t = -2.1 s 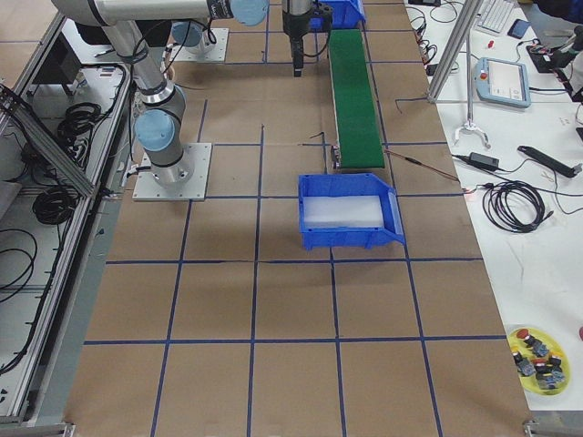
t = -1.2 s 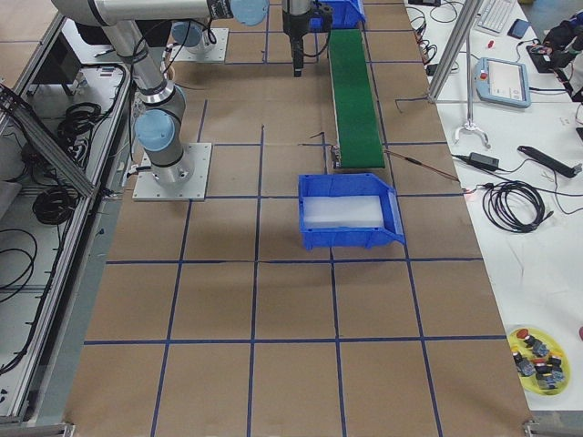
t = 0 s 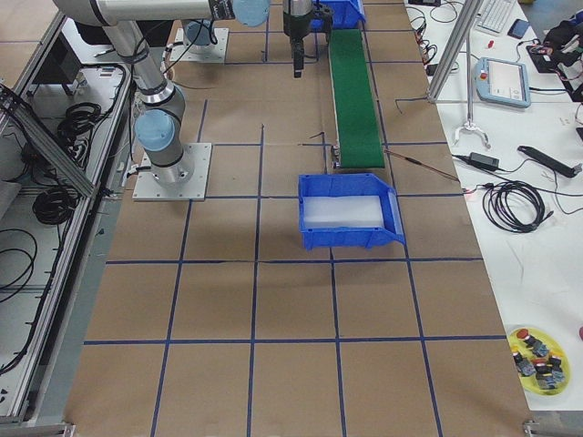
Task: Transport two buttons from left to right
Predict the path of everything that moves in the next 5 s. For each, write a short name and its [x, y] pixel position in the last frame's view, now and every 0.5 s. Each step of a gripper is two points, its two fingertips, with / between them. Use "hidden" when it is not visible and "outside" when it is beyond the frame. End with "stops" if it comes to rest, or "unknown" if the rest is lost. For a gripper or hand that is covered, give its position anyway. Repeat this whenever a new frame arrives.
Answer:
robot's left gripper: outside outside outside outside outside outside/[315, 5] [317, 2]/[316, 11] [317, 5]/[316, 14] [316, 7]/[316, 15] stops

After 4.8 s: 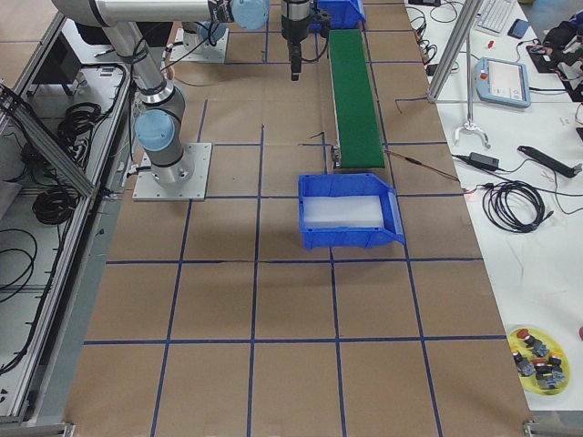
yellow-capped push button: hidden hidden hidden hidden hidden [345, 10] [344, 32] [344, 36] [345, 40] [345, 43] [346, 46]
robot's left gripper: [314, 10]/[315, 14] [316, 1]/[316, 5] outside outside outside [346, 12]/[345, 17] [344, 33]/[344, 38] [345, 39]/[344, 44] [347, 35]/[347, 42] [347, 19]/[347, 30] outside/[339, 1]

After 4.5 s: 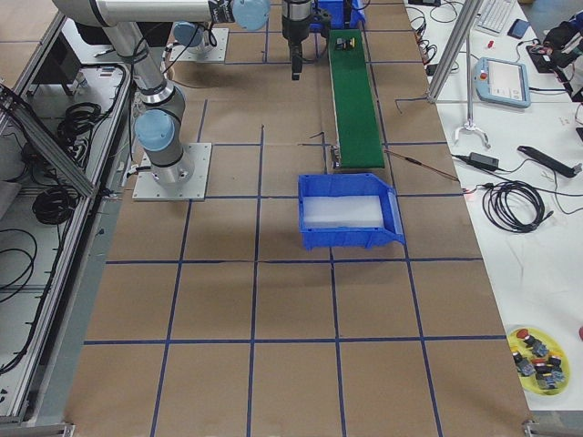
yellow-capped push button: [345, 44] [346, 46] [346, 49] [347, 52] [347, 55] [347, 58] [348, 61] [348, 64] [349, 67] [349, 70] [350, 74]
robot's left gripper: [347, 16]/[347, 28] outside outside outside outside outside outside outside/[338, 6] [337, 3]/[338, 12] [337, 6]/[339, 14] [338, 9]/[339, 14]

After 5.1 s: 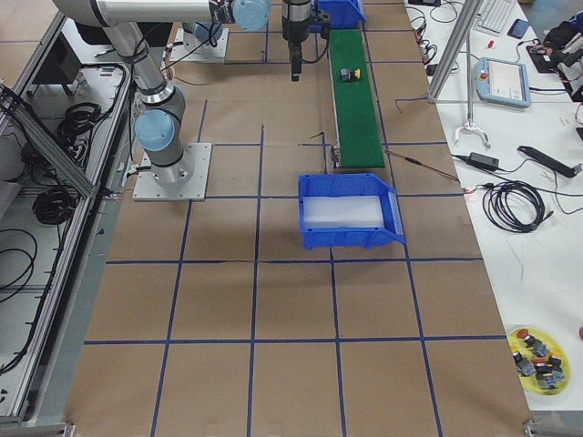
yellow-capped push button: [350, 75] [350, 78] [351, 82] [352, 85] [352, 89] [353, 92] [354, 96] [354, 100] [355, 104] [355, 108] [356, 112]
robot's left gripper: [338, 10]/[339, 13] outside outside outside outside [345, 7]/[346, 11] [350, 22]/[351, 26] [350, 33]/[351, 37] [348, 35]/[349, 39] [350, 23]/[353, 33] [343, 1]/[346, 12]
robot's right gripper: [293, 63]/[295, 81] [293, 63]/[295, 81] [294, 63]/[296, 81] [300, 62]/[302, 80] [319, 77]/[322, 95] [339, 87]/[341, 105] [349, 96]/[350, 115] [349, 92]/[350, 112] [355, 98]/[355, 117] [356, 100]/[355, 119] [355, 103]/[353, 122]

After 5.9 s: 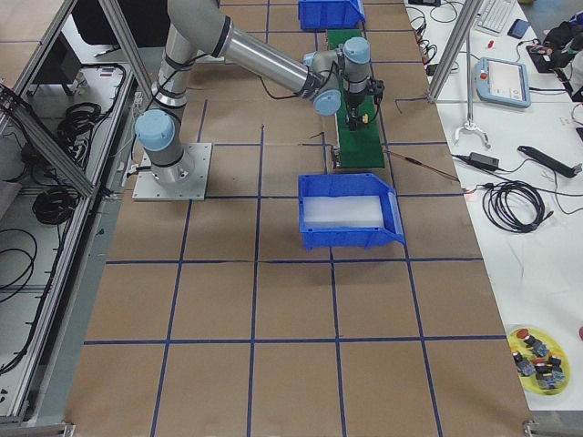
yellow-capped push button: [357, 119] [361, 119] [365, 119] [359, 139] [348, 169] [338, 193] [334, 204] [329, 214] stops
red-capped push button: hidden hidden hidden hidden hidden [350, 66] [350, 69] [351, 73] [352, 77] [352, 79] hidden
robot's right gripper: [354, 114]/[353, 130] [349, 120]/[349, 128] [356, 117]/[356, 125] [361, 138]/[363, 147] [341, 175]/[343, 186] [327, 195]/[329, 206] [328, 207]/[330, 218] [323, 213]/[326, 223] [322, 212]/[325, 225] [330, 203]/[337, 226] [352, 188]/[361, 211]

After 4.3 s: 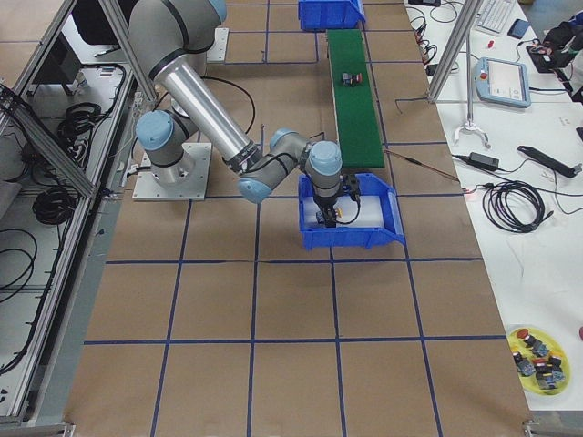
red-capped push button: [352, 79] hidden hidden hidden [353, 95] [354, 97] [354, 101] [355, 105] [356, 109] [357, 113] [357, 117]
robot's right gripper: [323, 206]/[329, 228] [339, 198]/[346, 221] [366, 172]/[377, 195] [364, 120]/[369, 144] [357, 90]/[358, 112] [351, 84]/[353, 101] [352, 89]/[355, 106] [361, 94]/[362, 111] [360, 100]/[360, 117] [357, 103]/[357, 120] [356, 110]/[356, 127]

